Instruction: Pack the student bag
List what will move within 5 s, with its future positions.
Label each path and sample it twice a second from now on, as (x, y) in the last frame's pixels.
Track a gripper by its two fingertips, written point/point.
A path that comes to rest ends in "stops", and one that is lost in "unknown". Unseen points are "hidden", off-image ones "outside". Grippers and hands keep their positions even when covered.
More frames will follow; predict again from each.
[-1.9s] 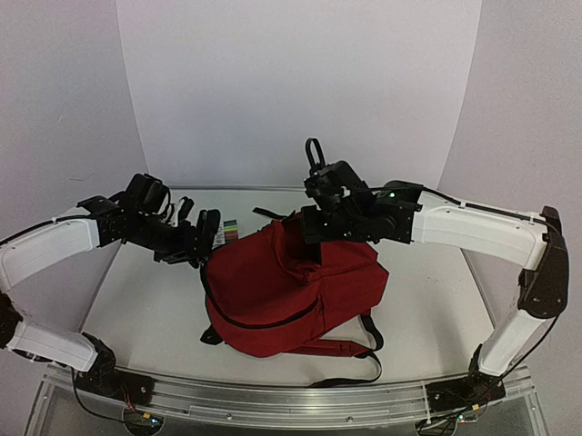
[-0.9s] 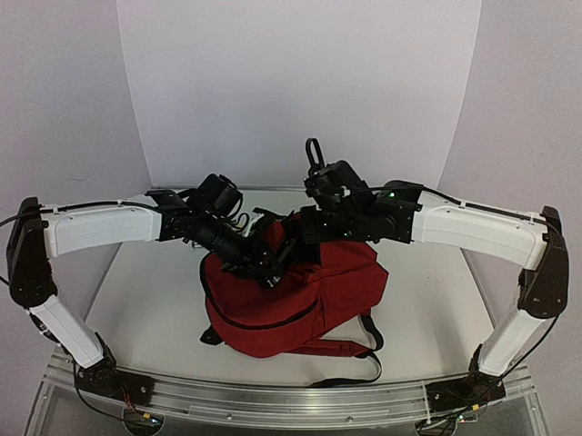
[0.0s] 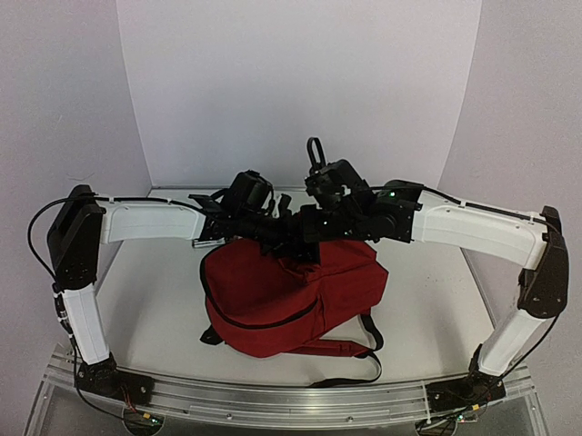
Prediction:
red backpack: (291, 289) (291, 289) (291, 289) (291, 289) (274, 292) (258, 296) (272, 295) (298, 293) (310, 294) stops
left gripper: (313, 249)/(306, 258) (313, 244)/(307, 254) (316, 247)/(309, 256) (318, 252)/(311, 260) (300, 253)/(292, 265) (274, 245)/(264, 259) (240, 221)/(229, 232) (210, 227)/(198, 242) (196, 237)/(188, 253) (200, 240)/(196, 254) (202, 238)/(199, 245)
right gripper: (299, 223)/(302, 227) (299, 223)/(302, 226) (299, 223)/(302, 226) (299, 223)/(302, 227) (284, 227)/(287, 230) (275, 230)/(277, 234) (298, 228)/(300, 231) (325, 224)/(328, 227) (335, 223)/(338, 227) stops

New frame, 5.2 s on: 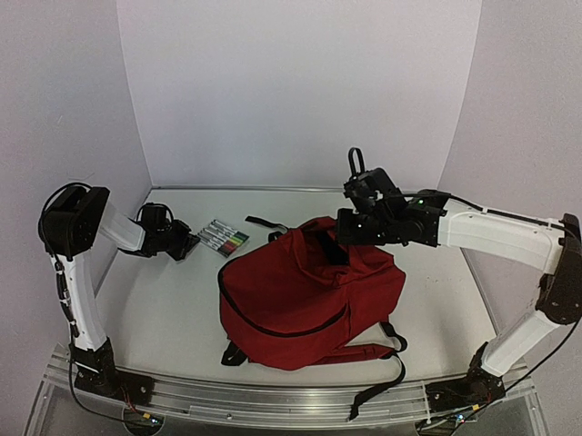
pack of colored markers: (223, 238) (211, 249) (199, 261) (198, 262) (198, 262) (198, 262) (202, 261) (204, 259) (197, 258) (199, 265) (199, 269)
left gripper: (200, 238)/(198, 241) (187, 230)/(185, 234) (172, 222)/(170, 226) (178, 257)/(173, 269) (188, 268)/(182, 283) (195, 269)/(190, 282) (198, 269)/(195, 277) (195, 266)/(193, 269) (188, 258)/(186, 264) (183, 266)/(176, 278) (182, 273)/(173, 291)
right gripper: (334, 226)/(336, 230) (333, 225)/(336, 229) (332, 224)/(335, 227) (331, 223)/(334, 227) (331, 223)/(334, 227) (331, 223)/(334, 227) (332, 220)/(339, 228) (335, 217)/(345, 228) (324, 218)/(334, 229) (269, 227)/(279, 237) (225, 242)/(234, 252)

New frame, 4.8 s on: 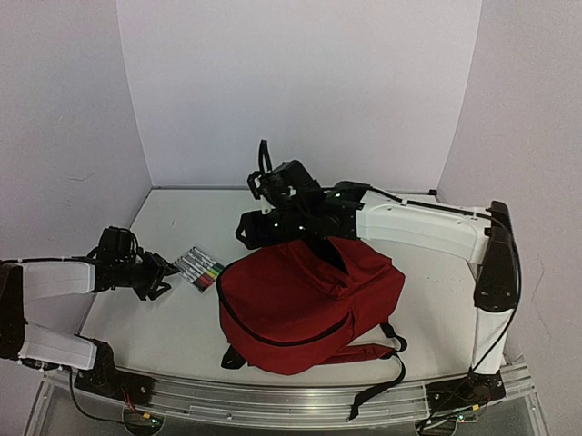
pack of colored markers: (200, 269) (199, 269) (202, 266) (208, 262) (201, 261) (201, 257) (219, 252) (243, 262) (269, 273) stops
left gripper: (180, 270)/(171, 287) (187, 271)/(177, 287) (197, 265)/(188, 277) (203, 264)/(195, 274) (195, 262)/(187, 271) (192, 259)/(186, 268) (213, 256)/(204, 267) (244, 256)/(231, 268) (255, 267)/(244, 279) stops
right gripper: (236, 233)/(246, 243) (218, 253)/(228, 263) (216, 266)/(223, 274) (215, 265)/(219, 269) (213, 261)/(216, 265) (213, 254)/(215, 257) (224, 244)/(227, 248) (257, 261)/(260, 264) (287, 287)/(290, 291) (287, 284)/(289, 288) (286, 282)/(289, 285)

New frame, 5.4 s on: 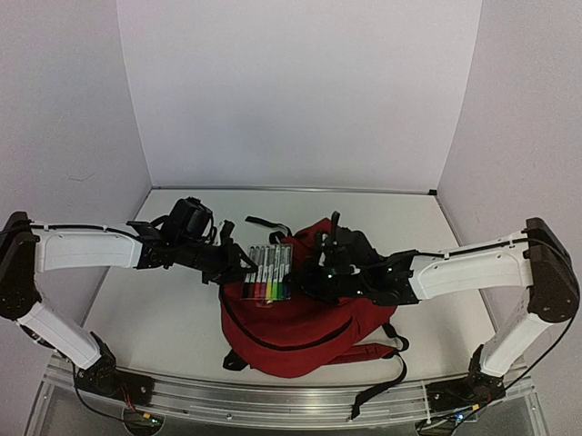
pack of colored markers: (267, 272) (267, 253) (267, 239) (262, 248) (262, 260) (263, 265) (279, 266) (302, 268) (308, 262) (308, 254) (308, 250)
left gripper: (257, 268)/(248, 276) (255, 247)/(243, 260) (253, 232)/(240, 247) (248, 236)/(243, 244) (248, 247)/(246, 250) (249, 252)/(247, 254) (265, 253)/(264, 256) (290, 255)/(288, 258) (296, 249)/(295, 252) (297, 241)/(295, 245) (297, 237)/(295, 241)
right gripper: (286, 280)/(288, 283) (287, 259)/(289, 263) (289, 242)/(293, 247) (293, 237)/(309, 248) (309, 243)/(323, 263) (314, 245)/(327, 268) (314, 241)/(325, 259) (320, 237)/(325, 246) stops

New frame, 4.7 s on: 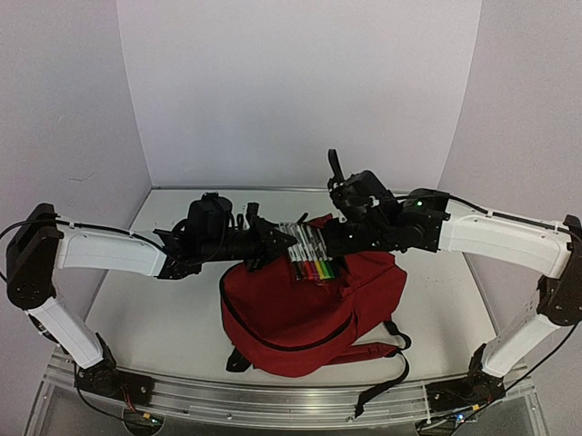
pack of colored markers: (308, 252) (308, 249) (315, 248) (317, 250) (321, 256) (329, 260) (336, 262) (336, 262) (336, 262) hidden hidden
left gripper: (297, 240)/(296, 243) (296, 235)/(295, 239) (308, 235)/(306, 239) (316, 236)/(314, 240) (309, 242)/(306, 250) (321, 240)/(317, 249) (333, 241)/(328, 250) (334, 257)/(330, 263) (338, 266)/(334, 272) (346, 267)/(343, 273) (328, 257)/(325, 263)
right gripper: (321, 238)/(325, 243) (323, 242)/(326, 247) (324, 241)/(328, 246) (325, 241)/(328, 246) (325, 241)/(328, 247) (325, 242)/(328, 247) (325, 243)/(328, 248) (325, 243)/(329, 248) (326, 243)/(329, 248) (327, 244)/(331, 250) (323, 249)/(328, 257)

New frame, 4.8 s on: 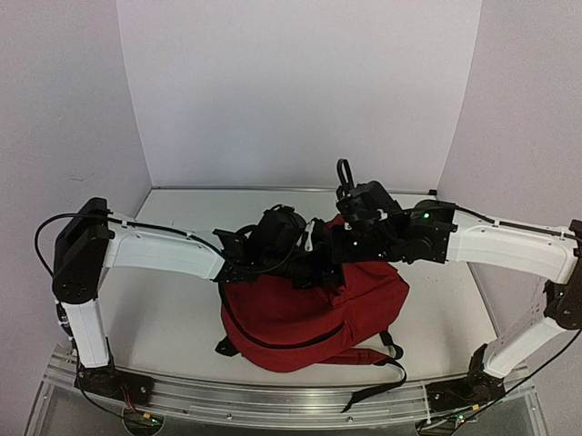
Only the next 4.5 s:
left gripper: (350, 267)/(346, 273) (303, 245)/(300, 250) (264, 225)/(261, 229) (273, 234)/(269, 238) (279, 241)/(273, 245) (276, 244)/(268, 250) (272, 246)/(265, 252) (271, 245)/(268, 248) (273, 241)/(270, 245) (284, 225)/(279, 230)
right gripper: (328, 245)/(332, 251) (317, 253)/(324, 263) (304, 256)/(314, 270) (299, 238)/(308, 248) (294, 225)/(303, 233) (291, 226)/(299, 233) (291, 226)/(296, 232) (296, 225)/(299, 229) (305, 232)/(308, 236) (309, 231)/(311, 234)

